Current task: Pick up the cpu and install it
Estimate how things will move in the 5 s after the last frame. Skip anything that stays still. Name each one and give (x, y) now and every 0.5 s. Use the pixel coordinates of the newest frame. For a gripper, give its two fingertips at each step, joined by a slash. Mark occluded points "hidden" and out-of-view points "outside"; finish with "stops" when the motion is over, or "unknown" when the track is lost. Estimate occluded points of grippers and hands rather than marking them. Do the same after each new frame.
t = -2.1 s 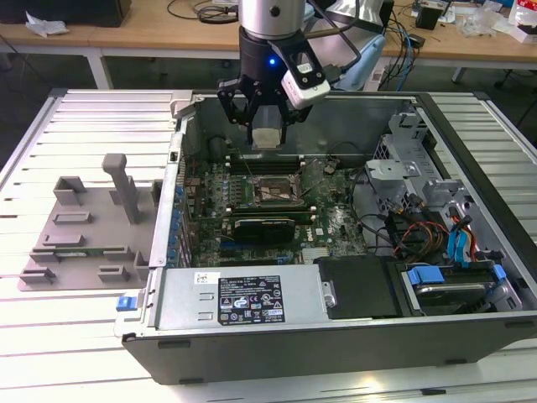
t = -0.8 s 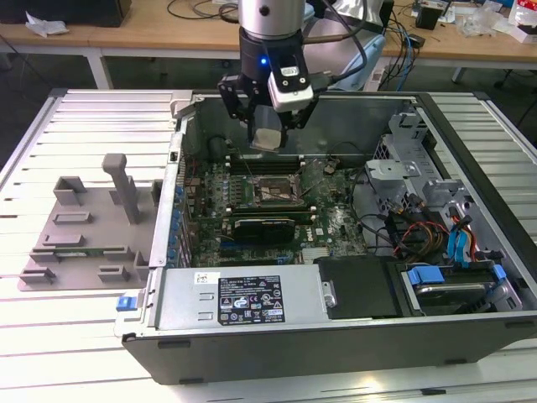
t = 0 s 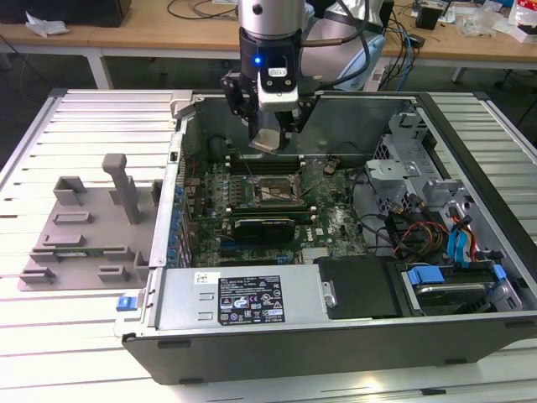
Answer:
gripper: (282, 149)/(256, 140) (281, 150)/(257, 140) (281, 151)/(258, 140) (280, 152)/(260, 139) (279, 153)/(261, 139) (279, 154)/(262, 139) (277, 155)/(263, 139) (276, 156)/(265, 139) (274, 157)/(266, 139) (271, 159)/(268, 140) (272, 164)/(269, 145)

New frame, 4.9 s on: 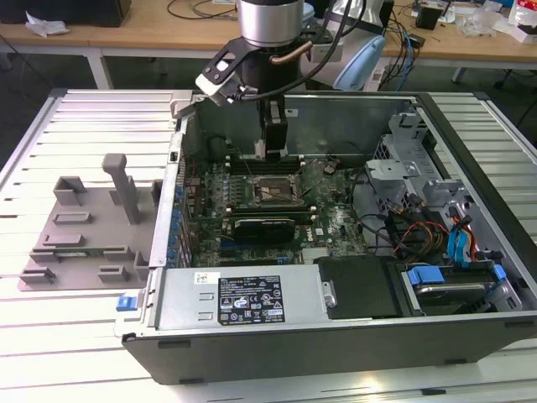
silver square CPU chip: (270, 150) (270, 155) (270, 159) (270, 163) (270, 166) (269, 170) (270, 172) (272, 174) (274, 177) (276, 181) (278, 184)
gripper: (272, 162)/(269, 144) (272, 168)/(269, 150) (272, 172)/(268, 153) (271, 176)/(268, 158) (271, 181)/(268, 163) (271, 183)/(268, 165) (271, 185)/(268, 167) (275, 187)/(272, 169) (277, 190)/(274, 172) (279, 194)/(275, 176) (278, 195)/(275, 178)

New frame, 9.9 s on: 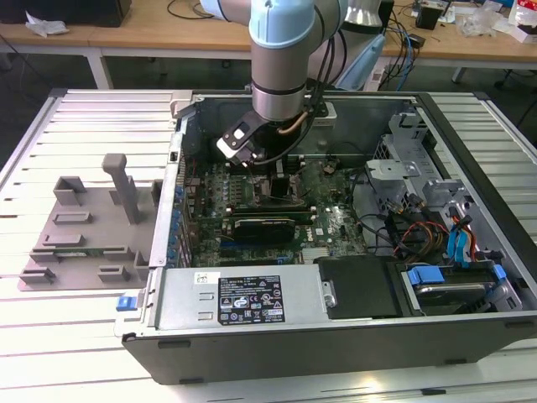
gripper: (277, 201)/(274, 183) (277, 199)/(274, 179) (277, 196)/(274, 176) (277, 196)/(274, 176) (276, 190)/(275, 184) stops

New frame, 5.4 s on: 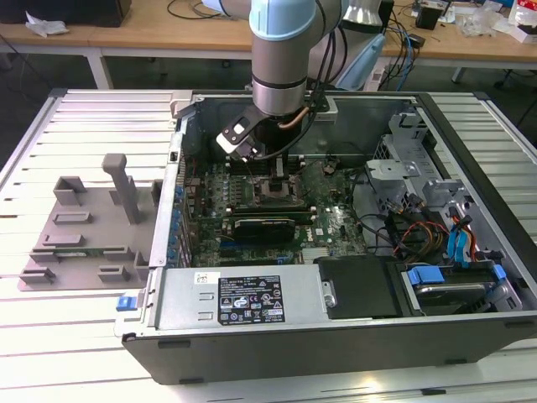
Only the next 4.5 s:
gripper: (275, 190)/(275, 190) (276, 189)/(276, 189) (276, 185)/(276, 185) (277, 173)/(277, 173) (278, 165)/(278, 165) (278, 162)/(278, 162) (279, 162)/(279, 162) (279, 162)/(279, 162) (280, 162)/(280, 162) (285, 162)/(285, 162)

